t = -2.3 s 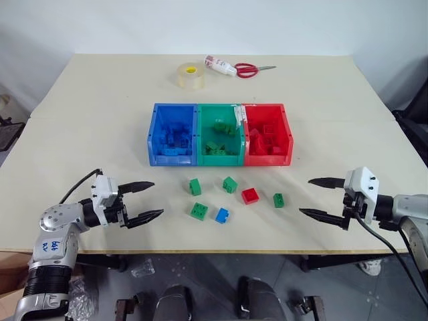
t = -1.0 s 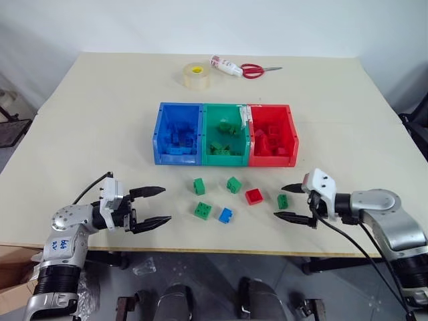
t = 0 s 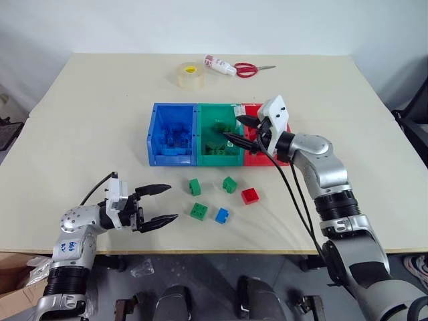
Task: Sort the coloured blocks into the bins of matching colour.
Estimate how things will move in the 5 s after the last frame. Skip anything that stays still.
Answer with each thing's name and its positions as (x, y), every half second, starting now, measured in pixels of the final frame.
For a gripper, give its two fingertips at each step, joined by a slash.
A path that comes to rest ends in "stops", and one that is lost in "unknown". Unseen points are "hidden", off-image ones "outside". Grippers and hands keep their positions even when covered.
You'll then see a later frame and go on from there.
red block: (249, 196) (249, 196) (250, 196) (254, 182) (260, 159) (266, 136) (268, 140) stops
green cube block: (229, 185) (229, 185) (230, 185) (230, 185) (229, 185) (228, 185) (229, 185) (229, 185) (229, 184) (227, 181) (227, 162)
left gripper: (171, 187)/(178, 215) (173, 184)/(179, 212) (172, 182)/(178, 210) (172, 181)/(178, 209) (173, 181)/(179, 210) (174, 181)/(180, 210) (173, 182)/(179, 210) (169, 183)/(176, 212) (167, 186)/(174, 214) (166, 189)/(174, 217) (163, 189)/(170, 220)
right gripper: (235, 118)/(223, 133) (271, 153)/(258, 179) (275, 180)/(266, 207) (266, 163)/(256, 187) (270, 134)/(258, 155) (275, 105)/(259, 122) (294, 154)/(280, 180) (267, 181)/(259, 209) (234, 179)/(228, 200) (223, 175)/(219, 187) (234, 163)/(227, 182)

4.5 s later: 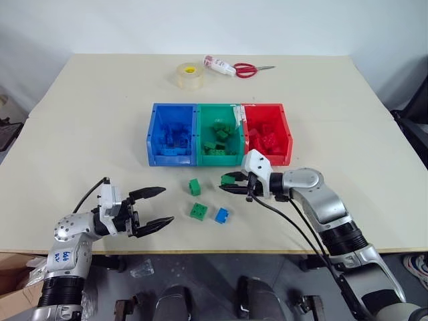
green cube block: (227, 181) (227, 162) (226, 143) (224, 140) (225, 140) (224, 140) (221, 140) (221, 140) (221, 140) (224, 140) (227, 141)
blue block: (222, 215) (222, 215) (222, 215) (221, 215) (221, 215) (216, 193) (197, 149) (187, 146) (176, 144) (176, 143) (181, 143)
left gripper: (166, 189)/(174, 217) (163, 189)/(170, 220) (161, 190)/(165, 222) (158, 189)/(162, 221) (160, 190)/(164, 222) (160, 192)/(165, 224) (160, 193)/(164, 225) (159, 193)/(164, 225) (159, 193)/(163, 225) (164, 196)/(171, 225) (181, 196)/(188, 220)
right gripper: (223, 175)/(219, 187) (234, 163)/(227, 182) (244, 150)/(235, 177) (270, 175)/(264, 205) (241, 194)/(238, 224) (212, 181)/(210, 204) (201, 143)/(198, 162) (226, 162)/(226, 187) (252, 180)/(254, 211) (261, 181)/(263, 213) (263, 179)/(263, 211)

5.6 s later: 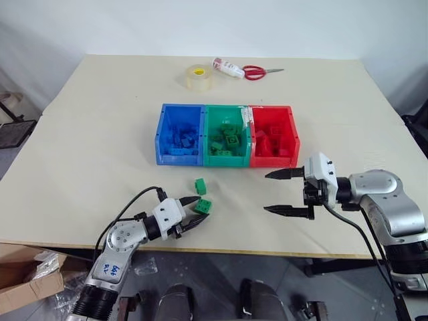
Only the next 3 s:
square green studded block: (203, 207) (223, 159) (235, 146) stops
left gripper: (201, 197)/(209, 214) (219, 152)/(229, 169) (221, 120)/(241, 144) (183, 162)/(193, 191) (149, 189)/(159, 215) (200, 175)/(207, 198) (209, 173)/(213, 186)
right gripper: (265, 176)/(263, 208) (273, 170)/(268, 201) (274, 161)/(266, 191) (275, 162)/(270, 194) (272, 164)/(272, 196) (271, 167)/(271, 198) (278, 171)/(275, 203)

